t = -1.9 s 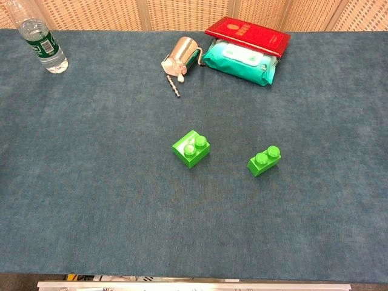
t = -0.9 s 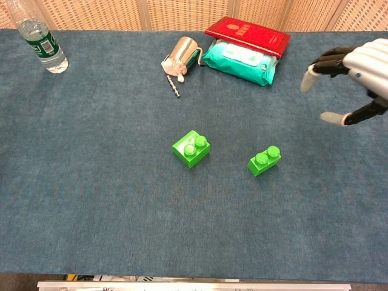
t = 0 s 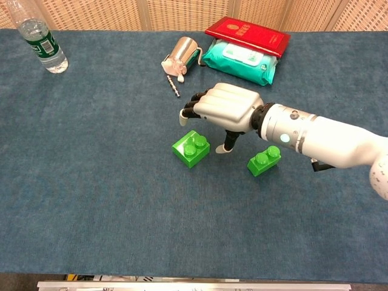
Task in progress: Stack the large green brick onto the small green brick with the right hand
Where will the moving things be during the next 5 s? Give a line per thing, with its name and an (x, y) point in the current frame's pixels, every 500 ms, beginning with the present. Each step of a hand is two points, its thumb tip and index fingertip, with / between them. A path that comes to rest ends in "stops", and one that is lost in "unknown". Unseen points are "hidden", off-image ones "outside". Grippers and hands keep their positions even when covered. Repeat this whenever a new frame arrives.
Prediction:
large green brick: (192, 149) (192, 149) (190, 148) (198, 134) (245, 125) (268, 134) (271, 141) (272, 143) (271, 145) stops
white five-fingered robot hand: (217, 150)/(183, 125) (207, 154)/(177, 133) (200, 156)/(176, 139) (209, 142)/(185, 123) (256, 136)/(232, 112) (278, 146)/(255, 120) (281, 152)/(258, 128) (282, 155)/(259, 131) (281, 156)/(258, 133) stops

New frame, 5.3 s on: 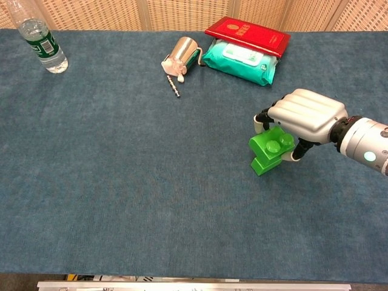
large green brick: (272, 145) (274, 144) (275, 144) (276, 144) (275, 145) (276, 146) (276, 146) (273, 145) (262, 135) (251, 124) (250, 123)
small green brick: (267, 161) (269, 159) (271, 158) (272, 158) (272, 158) (272, 158) (272, 158) (270, 157) (265, 149) (260, 136) (259, 133)
white five-fingered robot hand: (282, 156)/(259, 133) (284, 155)/(261, 132) (285, 155)/(263, 132) (285, 156)/(263, 132) (284, 155)/(263, 132) (284, 157)/(263, 134) (285, 157)/(264, 134) (284, 156)/(260, 130) (288, 149)/(257, 114) (313, 129)/(284, 87) (365, 110)/(350, 68)

